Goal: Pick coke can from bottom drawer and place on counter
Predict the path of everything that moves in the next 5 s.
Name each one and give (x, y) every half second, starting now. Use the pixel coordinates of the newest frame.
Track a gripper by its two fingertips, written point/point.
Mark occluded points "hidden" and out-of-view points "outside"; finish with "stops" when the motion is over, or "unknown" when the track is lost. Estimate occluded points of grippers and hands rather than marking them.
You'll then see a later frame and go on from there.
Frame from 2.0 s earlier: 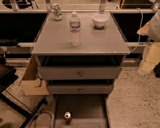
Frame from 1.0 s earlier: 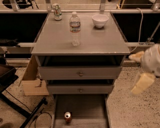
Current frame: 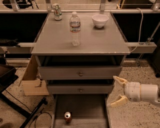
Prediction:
red coke can: (68, 117) (68, 117) (68, 117) (68, 117) (68, 117) (68, 117) (68, 117) (68, 117) (68, 117) (67, 118) (64, 119)
robot gripper: (108, 105)/(113, 77) (105, 107)/(110, 79) (98, 109)/(102, 83) (92, 113)/(96, 88) (89, 118)/(92, 95) (86, 119)/(88, 96) (82, 120)/(84, 97) (77, 121)/(78, 100) (71, 123)/(73, 105) (66, 124)/(68, 111) (63, 123)/(65, 114)

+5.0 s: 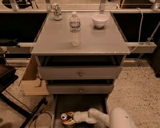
red coke can: (64, 119) (65, 119) (67, 118) (74, 116) (79, 113) (85, 108) (87, 103) (92, 91) (101, 73) (109, 52) (112, 34)
robot gripper: (63, 123)/(65, 114) (63, 123)/(65, 114) (65, 122)/(66, 113) (72, 121)/(74, 110) (78, 117)/(80, 107) (83, 113)/(86, 102) (85, 107)/(88, 97) (89, 95)/(93, 86) (97, 76)/(103, 68) (104, 54)/(111, 48) (106, 35)/(114, 30)

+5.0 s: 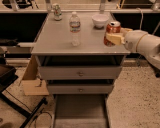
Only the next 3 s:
robot gripper: (106, 35)/(114, 30) (106, 33)/(114, 28) (105, 35)/(113, 31) (105, 36)/(113, 31) (106, 36)/(113, 32) (104, 36)/(117, 31) (100, 40)/(126, 29)

